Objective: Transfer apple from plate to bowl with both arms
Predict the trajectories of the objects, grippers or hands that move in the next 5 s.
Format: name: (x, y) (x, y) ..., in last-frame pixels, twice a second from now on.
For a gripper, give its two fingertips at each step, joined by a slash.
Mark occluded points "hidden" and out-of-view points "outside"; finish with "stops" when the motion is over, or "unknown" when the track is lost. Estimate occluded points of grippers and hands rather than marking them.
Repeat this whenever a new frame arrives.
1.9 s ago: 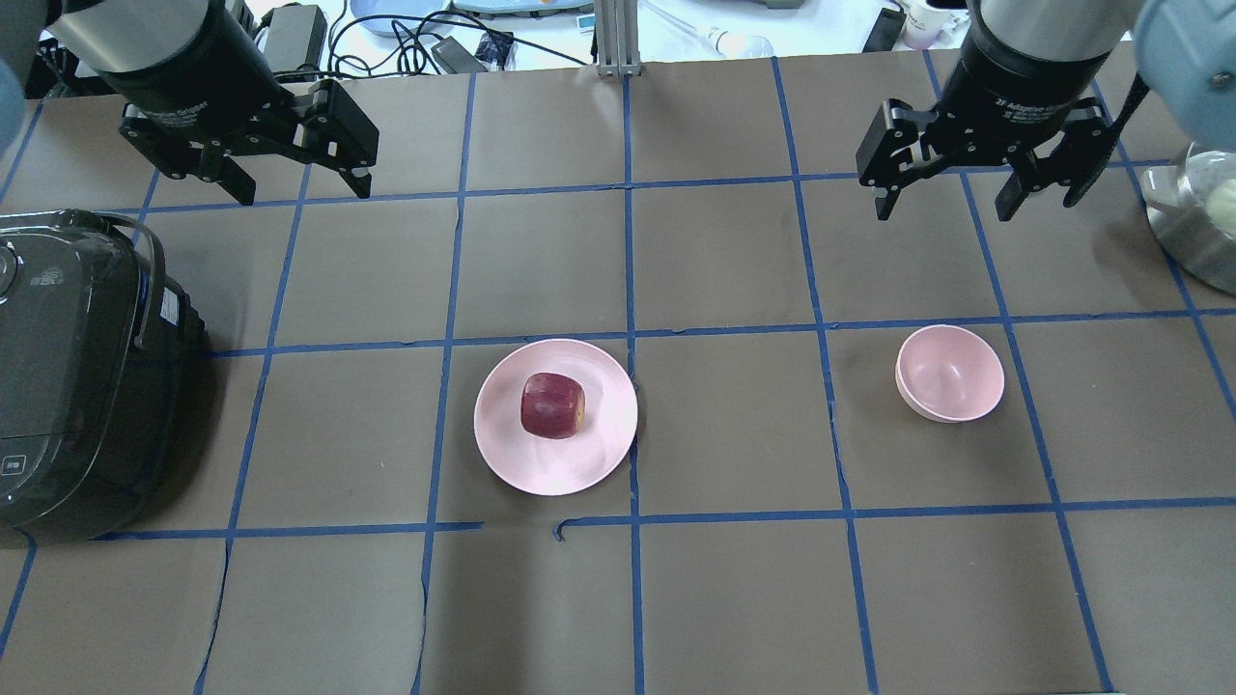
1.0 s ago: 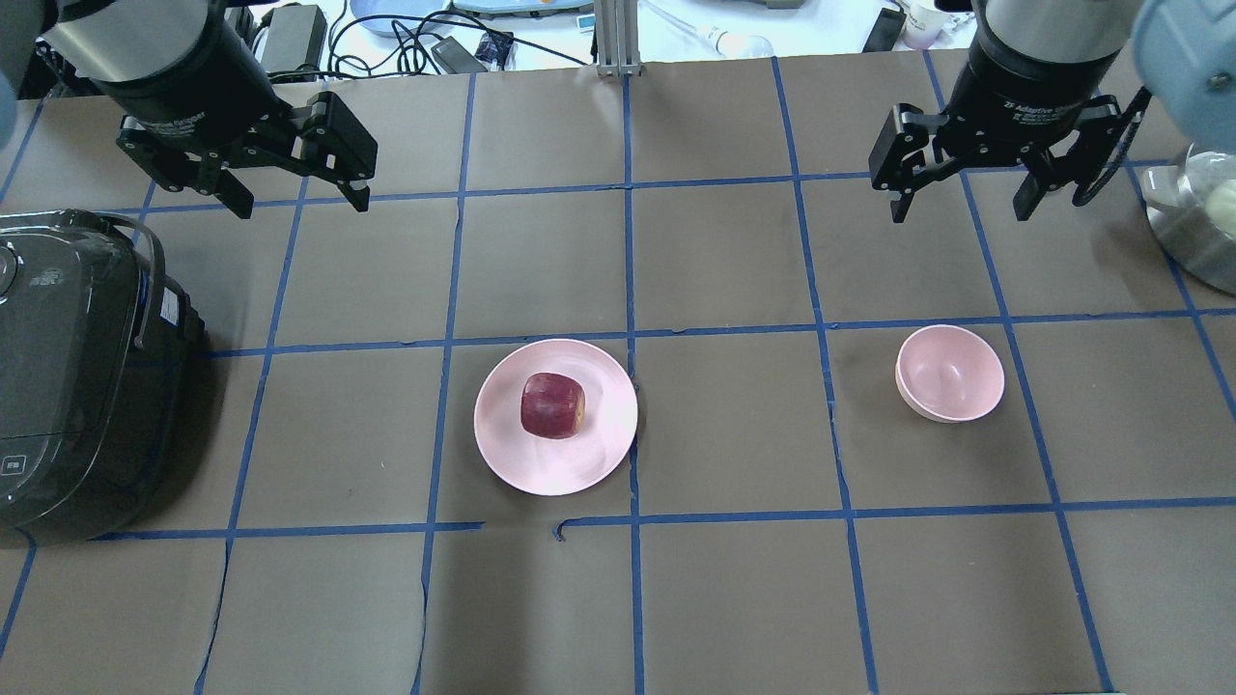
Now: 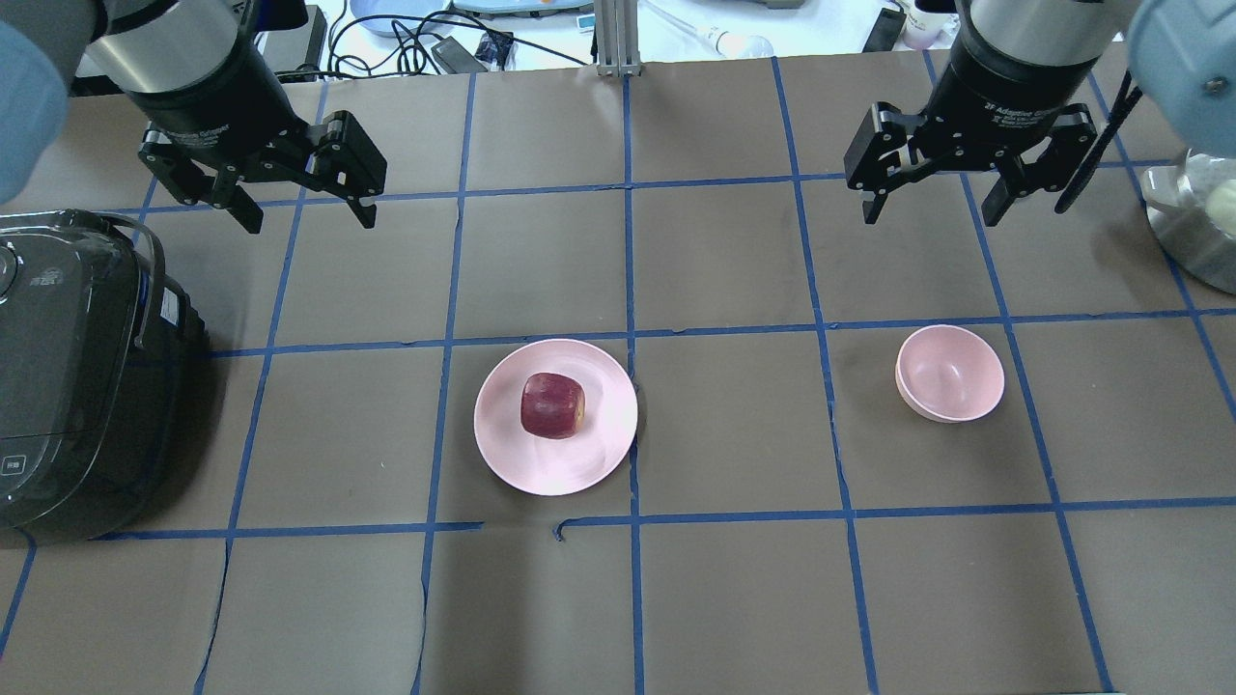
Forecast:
red apple: (552, 405) (552, 405) (552, 405) (552, 405) (552, 405) (551, 401) (544, 364) (523, 311) (497, 279) (479, 270) (489, 276)
small pink bowl: (950, 373) (950, 373) (950, 373) (950, 373) (950, 373) (950, 373) (945, 373) (928, 354) (869, 335) (753, 355) (741, 381)
robot's left gripper: (266, 226)/(370, 220) (373, 260)/(470, 253) (460, 343)/(541, 334) (504, 388)/(579, 386) (514, 398)/(586, 399) (526, 398)/(582, 399) (524, 361)/(578, 360) (500, 303)/(559, 299) (459, 267)/(518, 259) stops
robot's right gripper: (872, 215)/(982, 218) (873, 216)/(982, 219) (892, 218)/(1000, 220) (995, 257)/(1092, 256) (999, 325)/(1078, 326) (956, 360)/(1025, 362) (952, 380)/(997, 381) (979, 364)/(982, 364) (897, 335)/(900, 335) (793, 361)/(796, 361) (779, 391)/(782, 391)

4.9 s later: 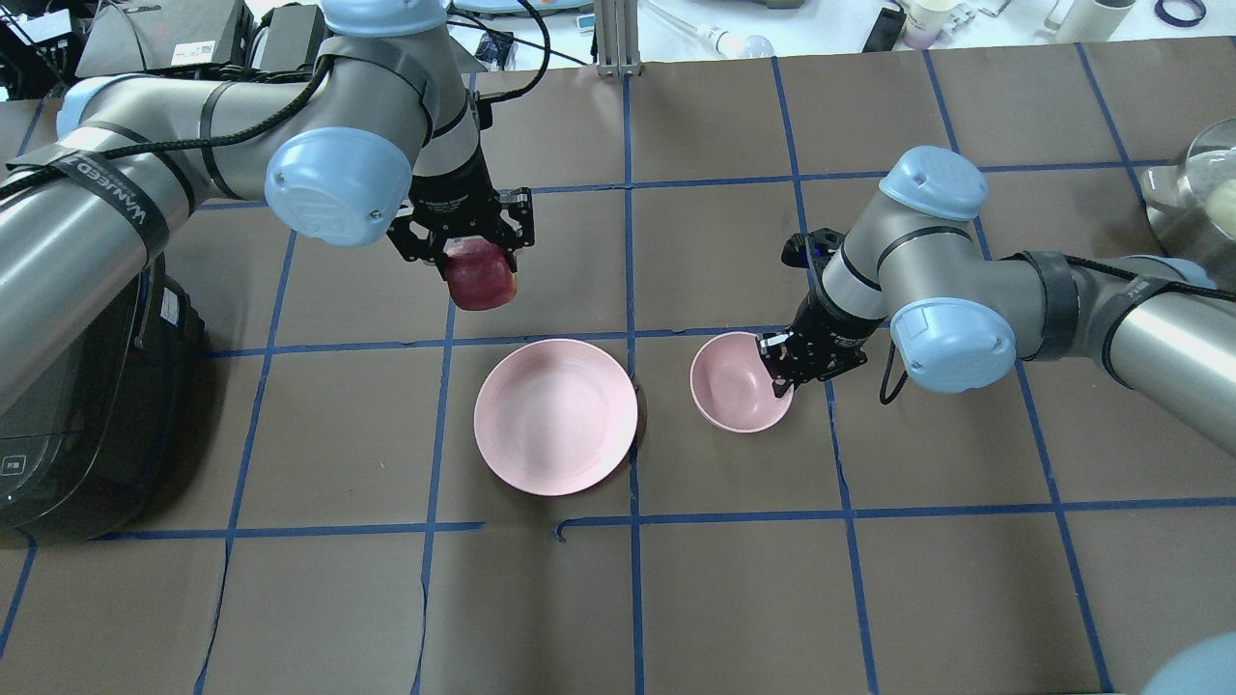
red apple: (481, 274) (523, 283) (590, 298) (683, 336) (733, 373) (744, 391) (736, 382) stops
robot's left gripper: (452, 274)/(511, 265) (482, 282)/(541, 269) (557, 306)/(612, 281) (648, 341)/(699, 309) (710, 388)/(757, 358) (714, 398)/(761, 371) (684, 366)/(752, 344) (577, 276)/(656, 263) (418, 205)/(510, 207) (328, 181)/(430, 183) (316, 190)/(420, 191)
robot's right gripper: (780, 389)/(783, 389) (772, 388)/(790, 389) (789, 313)/(857, 315) (910, 265)/(989, 268) (948, 250)/(1033, 256) (950, 253)/(1036, 259) (959, 238)/(1046, 243) (995, 198)/(1091, 201) (936, 185)/(1039, 191) (868, 200)/(972, 205) (858, 192)/(963, 199)

